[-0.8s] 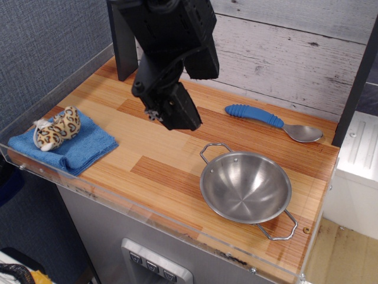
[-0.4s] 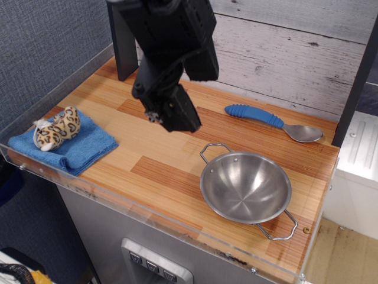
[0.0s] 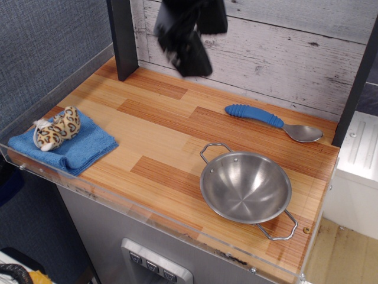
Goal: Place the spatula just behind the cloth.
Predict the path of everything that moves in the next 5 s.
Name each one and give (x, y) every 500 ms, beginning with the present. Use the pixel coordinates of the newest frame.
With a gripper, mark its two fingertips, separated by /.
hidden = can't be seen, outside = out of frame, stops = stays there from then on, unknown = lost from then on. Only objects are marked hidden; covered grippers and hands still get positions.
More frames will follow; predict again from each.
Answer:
blue-handled metal spoon: (274, 123) (274, 123) (274, 123) (274, 123) (274, 123) (274, 123) (274, 123) (274, 123) (274, 124) (272, 125) (265, 107)
black robot gripper: (198, 74)/(215, 32) (199, 65)/(220, 28) (200, 67)/(223, 34) (207, 93)/(228, 63) (219, 122)/(239, 95) (228, 120)/(248, 94) (235, 121)/(256, 96) (240, 129)/(262, 107) (245, 127)/(261, 111) (245, 125)/(258, 112) (236, 107)/(249, 95)

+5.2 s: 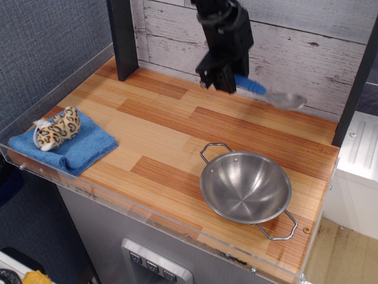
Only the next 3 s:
blue-handled metal spoon: (259, 90) (212, 59) (167, 61) (139, 80) (119, 110) (111, 123) (113, 124)
black robot gripper: (229, 92)/(242, 78) (180, 62)/(195, 47) (137, 61)/(155, 46) (110, 79)/(129, 65) (92, 108)/(111, 95) (87, 122)/(105, 109) (85, 125)/(108, 109)

